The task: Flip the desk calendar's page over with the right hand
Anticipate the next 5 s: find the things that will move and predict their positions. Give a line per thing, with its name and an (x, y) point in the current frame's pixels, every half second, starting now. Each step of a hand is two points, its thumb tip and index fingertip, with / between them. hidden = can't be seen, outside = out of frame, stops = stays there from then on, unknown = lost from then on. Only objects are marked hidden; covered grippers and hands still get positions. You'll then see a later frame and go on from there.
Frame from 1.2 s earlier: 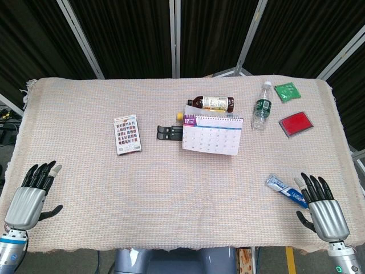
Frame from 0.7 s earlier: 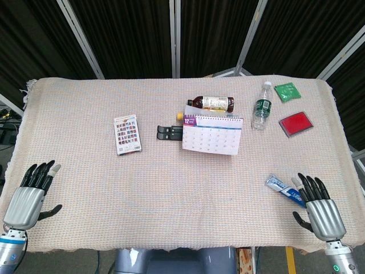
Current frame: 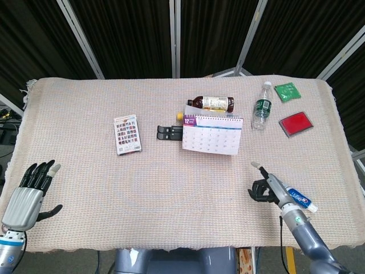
spiral-bound desk calendar: (212, 132) (212, 132) (212, 131) (212, 127) (213, 121) (215, 109) (214, 109) (214, 109) (212, 117) (212, 128) (212, 128)
right robot hand: (249, 190)/(252, 163) (244, 172)/(249, 149) (232, 171)/(236, 149) (221, 162)/(225, 139) (221, 135)/(224, 112) (225, 137)/(224, 107) (231, 147)/(231, 112) (232, 153)/(231, 118) (232, 152)/(231, 117) (242, 157)/(241, 120) (253, 163)/(253, 124)

